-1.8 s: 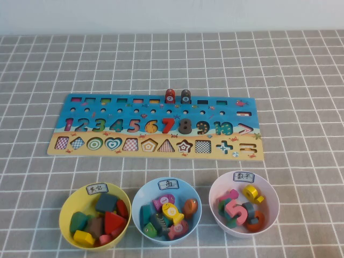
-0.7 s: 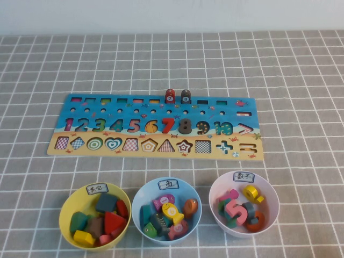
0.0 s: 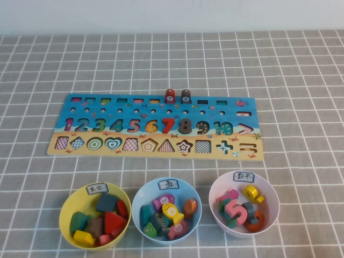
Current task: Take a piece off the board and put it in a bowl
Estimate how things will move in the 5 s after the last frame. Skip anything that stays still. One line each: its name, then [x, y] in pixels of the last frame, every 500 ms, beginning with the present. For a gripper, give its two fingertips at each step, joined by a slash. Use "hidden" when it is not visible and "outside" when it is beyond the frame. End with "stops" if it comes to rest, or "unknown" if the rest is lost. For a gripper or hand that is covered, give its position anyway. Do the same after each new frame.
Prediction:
robot's right gripper: outside outside outside [331, 182]/[331, 182] [225, 151]/[225, 151] [186, 119]/[188, 118] [176, 110]/[190, 109] [181, 109]/[194, 108] [181, 106]/[194, 105] [180, 107]/[194, 106] [177, 101]/[191, 100]

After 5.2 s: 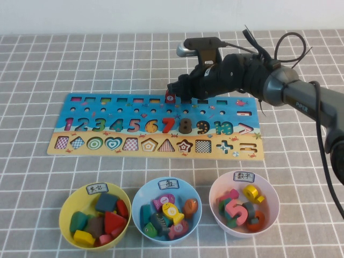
dark brown fish piece numbered 8: [186, 97] [186, 97] [186, 97] [186, 96] [188, 93] [193, 90] [206, 129] [218, 167] [193, 205] [179, 221] [172, 221]
robot's right gripper: [178, 108]/[191, 106] [178, 108]/[191, 107] [180, 108]/[190, 107] [181, 109]/[190, 108] [183, 103]/[192, 102] [189, 89]/[200, 87] [208, 104]/[220, 100] [219, 179]/[232, 174] [191, 229]/[205, 224] [172, 237]/[186, 231] [172, 242]/[185, 235]

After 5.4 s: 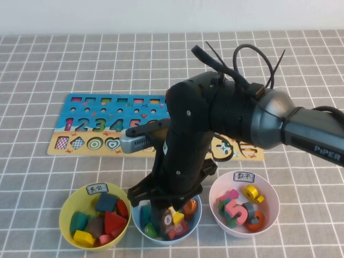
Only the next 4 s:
dark brown fish piece numbered 8: [167, 221] [173, 224] [176, 225] stops
robot's right gripper: [164, 238]/[181, 230] [163, 233]/[179, 225] [214, 229]/[214, 228] outside [305, 253]/[305, 253] outside outside outside outside

